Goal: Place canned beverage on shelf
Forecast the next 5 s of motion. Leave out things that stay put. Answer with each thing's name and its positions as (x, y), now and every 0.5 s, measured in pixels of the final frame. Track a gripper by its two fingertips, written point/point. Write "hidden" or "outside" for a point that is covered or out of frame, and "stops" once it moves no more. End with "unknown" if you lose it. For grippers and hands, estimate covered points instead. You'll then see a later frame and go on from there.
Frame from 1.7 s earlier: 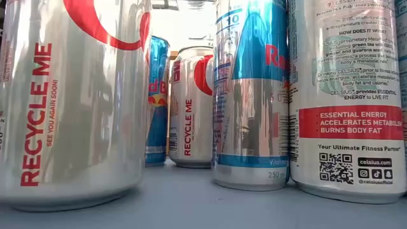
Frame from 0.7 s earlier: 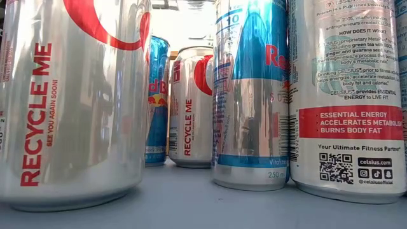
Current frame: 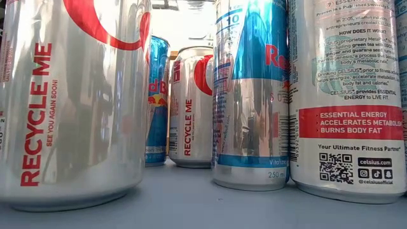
robot's left gripper: (72, 55)/(9, 21) (84, 45)/(31, 28) (85, 11)/outside outside outside outside outside outside outside outside outside
robot's right gripper: (352, 39)/(331, 60) (352, 39)/(331, 60) (353, 20)/(331, 43) (353, 3)/(332, 31) (349, 5)/(330, 35) outside outside outside outside outside outside

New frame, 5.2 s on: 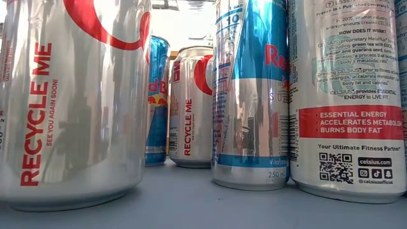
silver Diet Coke can: hidden hidden hidden hidden hidden hidden hidden hidden (190, 1) (180, 3) (168, 9)
robot's right gripper: outside outside outside outside outside outside outside outside outside outside/(185, 4) (156, 6)/(168, 16)

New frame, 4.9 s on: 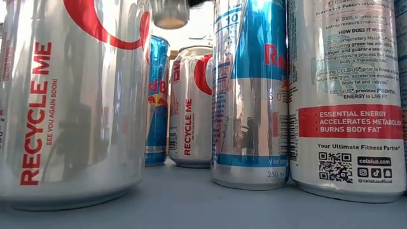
silver Diet Coke can: (170, 8) (156, 14) (155, 17) (153, 19) (152, 20) (152, 20) (153, 19) (155, 18) (159, 17) (159, 19) (156, 25)
robot's right gripper: (163, 5)/(175, 14) (148, 10)/(160, 20) (145, 15)/(158, 24) (144, 14)/(156, 23) (145, 16)/(157, 25) (144, 15)/(157, 25) (145, 16)/(158, 25) (149, 15)/(163, 23) (154, 17)/(168, 23) (155, 21)/(169, 26) (150, 28)/(165, 31)

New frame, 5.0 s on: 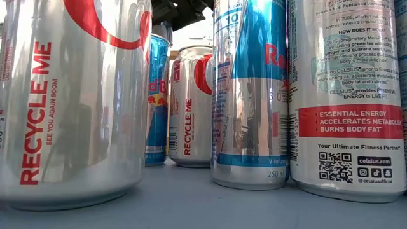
silver Diet Coke can: (156, 25) (156, 26) (156, 27) (156, 28) (155, 26) (154, 26) (155, 24) (158, 18) (156, 10) (170, 18) (181, 24)
robot's left gripper: outside outside outside outside outside outside outside outside outside outside (185, 35)/(179, 31)
robot's right gripper: (150, 28)/(165, 31) (149, 29)/(163, 32) (149, 29)/(164, 33) (148, 27)/(162, 32) (148, 28)/(162, 32) (148, 29)/(162, 33) (146, 29)/(160, 34) (157, 16)/(173, 21) outside outside outside

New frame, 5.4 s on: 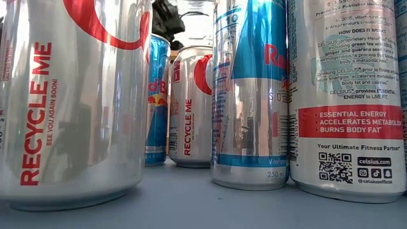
robot's left gripper: (181, 65)/(176, 61) (182, 68)/(174, 65) (181, 77)/(173, 74) (182, 75)/(173, 73) (183, 89)/(175, 87) (186, 98)/(178, 97) (184, 103)/(177, 101) (184, 104)/(178, 102) (184, 104)/(179, 103) (186, 103)/(180, 103) (181, 95)/(175, 93)
robot's right gripper: outside outside (281, 10)/(288, 4) (300, 9)/(304, 11) (292, 28)/(296, 30) (290, 29)/(294, 31) (290, 29)/(294, 31) (290, 29)/(294, 31) (290, 30)/(295, 32) (290, 36)/(295, 37) (289, 37)/(294, 38)

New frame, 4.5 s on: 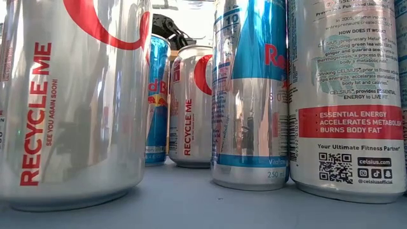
robot's left gripper: (186, 103)/(180, 103) (181, 95)/(175, 93) (179, 90)/(173, 90) (173, 34)/(169, 28) outside outside outside outside outside outside outside
robot's right gripper: (290, 36)/(295, 37) (289, 37)/(294, 38) (289, 37)/(294, 38) (279, 41)/(283, 43) (281, 38)/(283, 42) (281, 35)/(280, 42) (343, 48)/(334, 59) outside/(398, 48) outside/(390, 52) outside/(382, 53) (402, 60)/(374, 71)

